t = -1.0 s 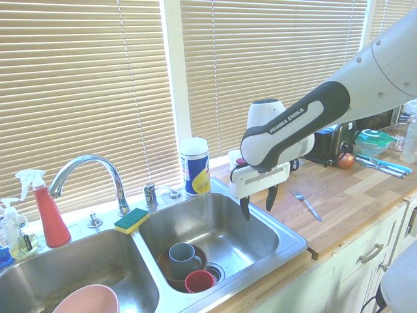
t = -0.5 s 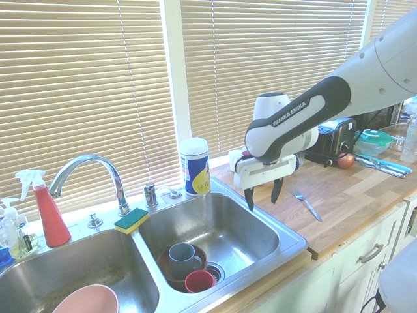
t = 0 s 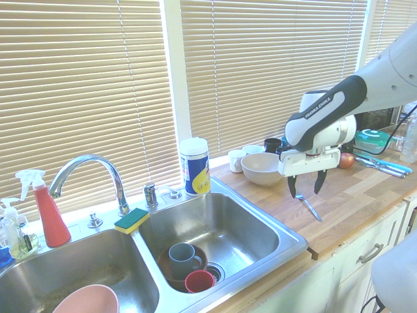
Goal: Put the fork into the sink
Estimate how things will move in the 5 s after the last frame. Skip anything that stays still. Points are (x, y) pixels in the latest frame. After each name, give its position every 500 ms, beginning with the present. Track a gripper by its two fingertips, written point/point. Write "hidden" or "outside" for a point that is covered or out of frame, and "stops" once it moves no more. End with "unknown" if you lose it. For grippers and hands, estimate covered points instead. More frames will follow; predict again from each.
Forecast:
silver fork: (308, 206) (308, 206) (308, 206) (308, 206) (299, 193) (287, 177) (267, 182) (231, 218) (218, 248) (218, 260) (217, 262)
robot gripper: (294, 198)/(316, 194) (298, 208)/(320, 204) (300, 206)/(316, 203) (304, 206)/(311, 205) (296, 194)/(301, 193) (285, 178)/(289, 177) (265, 183)/(269, 182) (229, 220)/(233, 218) (216, 250)/(219, 248) (216, 261)/(220, 259) (215, 261)/(220, 259)

